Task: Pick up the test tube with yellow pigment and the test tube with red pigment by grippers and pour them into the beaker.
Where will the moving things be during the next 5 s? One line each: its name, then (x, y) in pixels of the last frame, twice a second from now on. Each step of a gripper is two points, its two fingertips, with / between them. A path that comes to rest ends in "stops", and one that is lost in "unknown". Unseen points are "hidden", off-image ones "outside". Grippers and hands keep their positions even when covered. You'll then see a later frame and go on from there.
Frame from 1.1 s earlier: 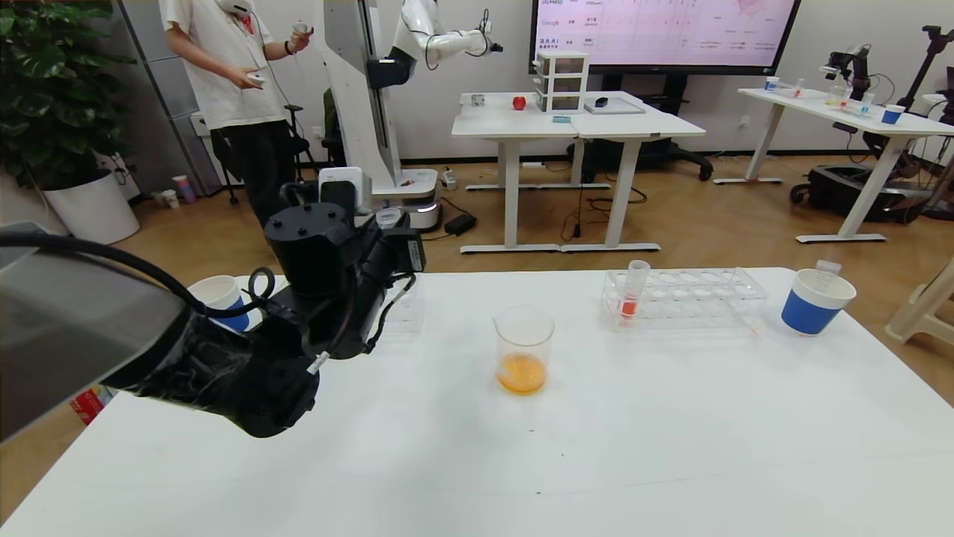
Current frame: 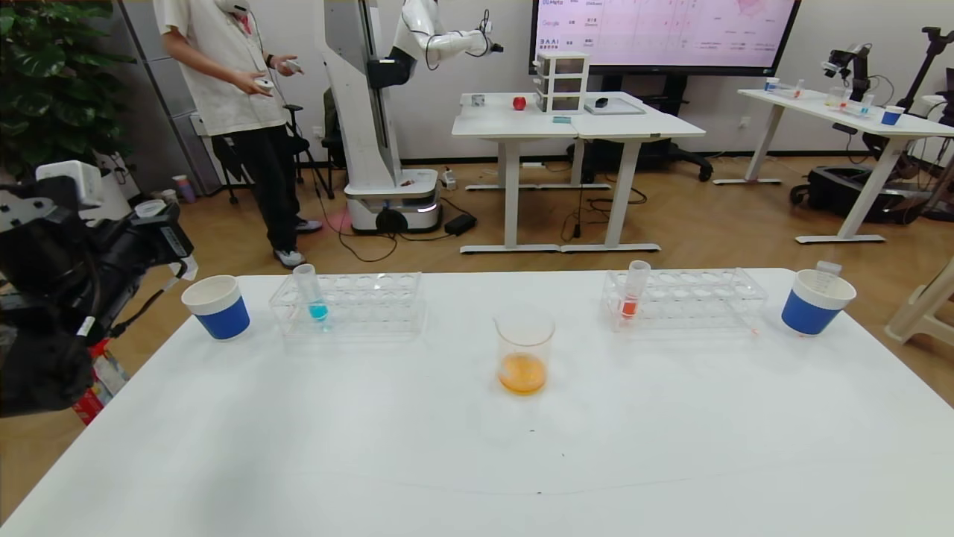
empty clear test tube: (168, 242) (190, 255) (206, 272) (217, 292) (227, 303) stops
robot's left gripper: (159, 212)/(180, 208) (175, 224)/(195, 221) (191, 244)/(209, 240) (200, 259)/(218, 255) (175, 262)/(239, 249) (188, 226)/(253, 216) (254, 186)/(323, 184) (190, 129)/(279, 127) outside/(130, 143) outside outside

